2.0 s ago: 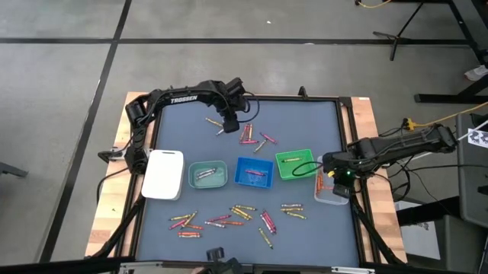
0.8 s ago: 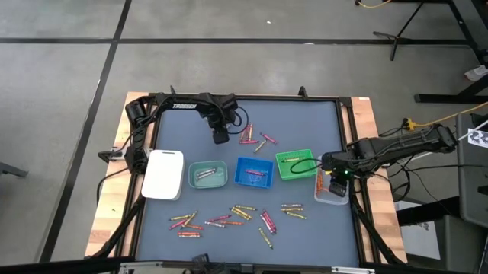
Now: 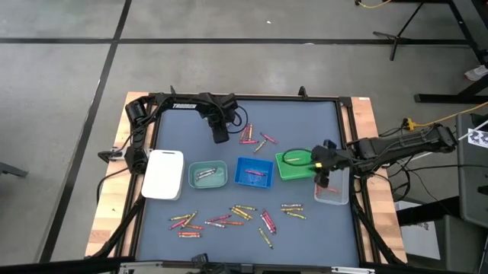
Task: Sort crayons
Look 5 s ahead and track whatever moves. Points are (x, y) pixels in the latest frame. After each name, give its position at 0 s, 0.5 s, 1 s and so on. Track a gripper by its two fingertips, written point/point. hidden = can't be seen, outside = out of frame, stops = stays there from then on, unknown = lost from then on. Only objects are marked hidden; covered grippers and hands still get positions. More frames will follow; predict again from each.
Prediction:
robot's left gripper: (221, 129)/(221, 131) (221, 130)/(221, 130) (221, 130)/(221, 130) (221, 130)/(221, 130) (225, 129)/(226, 130) (228, 145)/(228, 146) (217, 162)/(217, 162) (205, 167)/(205, 167) (204, 167)/(204, 168) (204, 165)/(205, 170) (206, 166)/(206, 172)
robot's right gripper: (308, 168)/(310, 163) (303, 148)/(306, 143) (301, 145)/(304, 140) (299, 151)/(301, 146) (294, 148)/(296, 143) (290, 145)/(291, 140) (290, 145)/(291, 140) (290, 145)/(291, 140) (285, 141)/(287, 136) (282, 139)/(284, 134) (282, 139)/(284, 134)

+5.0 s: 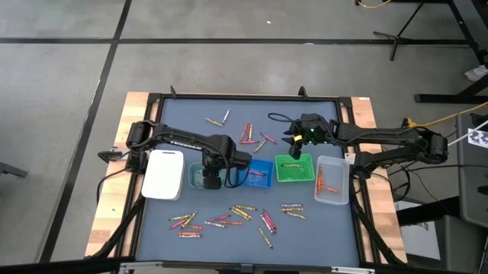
robot's left gripper: (206, 166)/(206, 172) (206, 182)/(207, 189) (225, 208)/(227, 214) (216, 214)/(217, 220) (215, 214)/(216, 220) (216, 217)/(216, 217) (221, 217)/(221, 217) (239, 196)/(239, 197) (247, 172)/(247, 172) (251, 168)/(251, 170) (253, 166)/(253, 171)

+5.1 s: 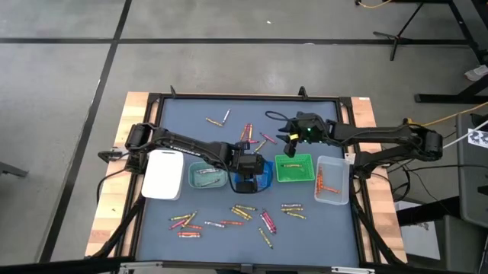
robot's left gripper: (252, 166)/(253, 171) (253, 166)/(253, 171) (253, 166)/(254, 171) (253, 166)/(254, 171) (253, 166)/(254, 171) (254, 166)/(254, 171) (254, 166)/(254, 171) (254, 166)/(254, 171) (251, 164)/(251, 168) (241, 136)/(241, 141) (232, 109)/(234, 113)
robot's right gripper: (276, 136)/(278, 131) (269, 140)/(271, 135) (271, 138)/(273, 134) (268, 137)/(269, 132) (271, 141)/(272, 135) (272, 143)/(272, 137) (272, 143)/(272, 138) (272, 142)/(273, 139) (272, 141)/(272, 140) (273, 138)/(273, 137) (269, 148)/(269, 147)

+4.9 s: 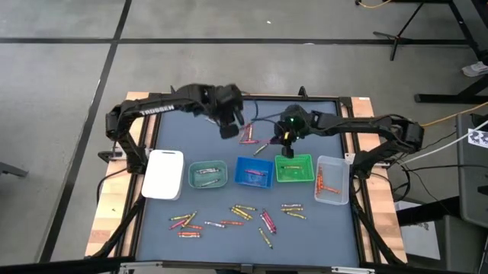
pink crayon: (268, 142) (262, 165) (258, 165) stops
robot's left gripper: (233, 112)/(234, 117) (230, 101)/(233, 104) (227, 105)/(230, 108) (223, 112)/(225, 114) (224, 114)/(227, 116) (224, 120)/(227, 122) (224, 121)/(225, 121) (226, 120)/(226, 120) (241, 114)/(241, 114) (229, 151)/(229, 151) (216, 176)/(216, 176)
robot's right gripper: (270, 144)/(270, 143) (265, 165)/(265, 164) (262, 166)/(261, 161) (262, 167)/(261, 161) (262, 167)/(261, 161) (262, 167)/(261, 161) (262, 167)/(261, 161) (274, 167)/(273, 161) (289, 175)/(288, 169) (296, 191)/(295, 184) (302, 203)/(301, 196)

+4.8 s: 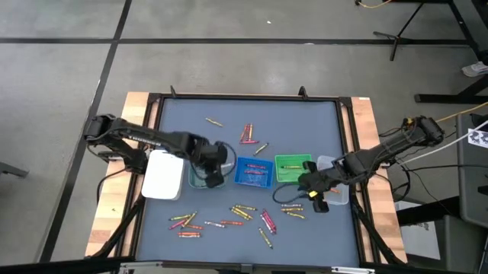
yellow crayon: (296, 215) (296, 215) (296, 215) (296, 215) (296, 215) (296, 215) (296, 215) (296, 215) hidden hidden (292, 191)
robot's left gripper: (218, 169)/(218, 169) (207, 179)/(207, 179) (206, 177)/(207, 178) (211, 175)/(213, 180) (222, 182)/(223, 187) (223, 184)/(224, 188) (223, 184)/(224, 188) (223, 184)/(224, 188) (223, 184)/(224, 188) (224, 184)/(224, 189) (229, 185)/(230, 190)
robot's right gripper: (300, 198)/(299, 192) (304, 209)/(303, 202) (306, 214)/(304, 207) (306, 214)/(305, 207) (303, 212)/(303, 205) (299, 222)/(299, 216) (299, 221)/(299, 214) (299, 219)/(299, 215) (299, 220)/(300, 218) (296, 227)/(296, 225) (296, 196)/(296, 194)

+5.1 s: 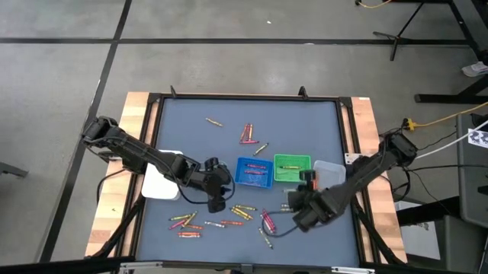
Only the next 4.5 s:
yellow crayon: (292, 191) hidden hidden hidden hidden hidden hidden hidden (291, 168) (291, 168)
robot's left gripper: (231, 186)/(231, 191) (233, 187)/(233, 192) (230, 194)/(231, 199) (226, 205)/(226, 210) (220, 221)/(219, 227) (219, 227)/(218, 232) (220, 222)/(219, 226) stops
robot's right gripper: (297, 190)/(297, 189) (292, 170)/(292, 168) (291, 164)/(292, 163) (292, 167)/(292, 164) (291, 169)/(292, 160) (291, 169)/(292, 161) (291, 169)/(292, 161) (297, 172)/(297, 163) (303, 179)/(302, 170) (297, 183)/(297, 173)

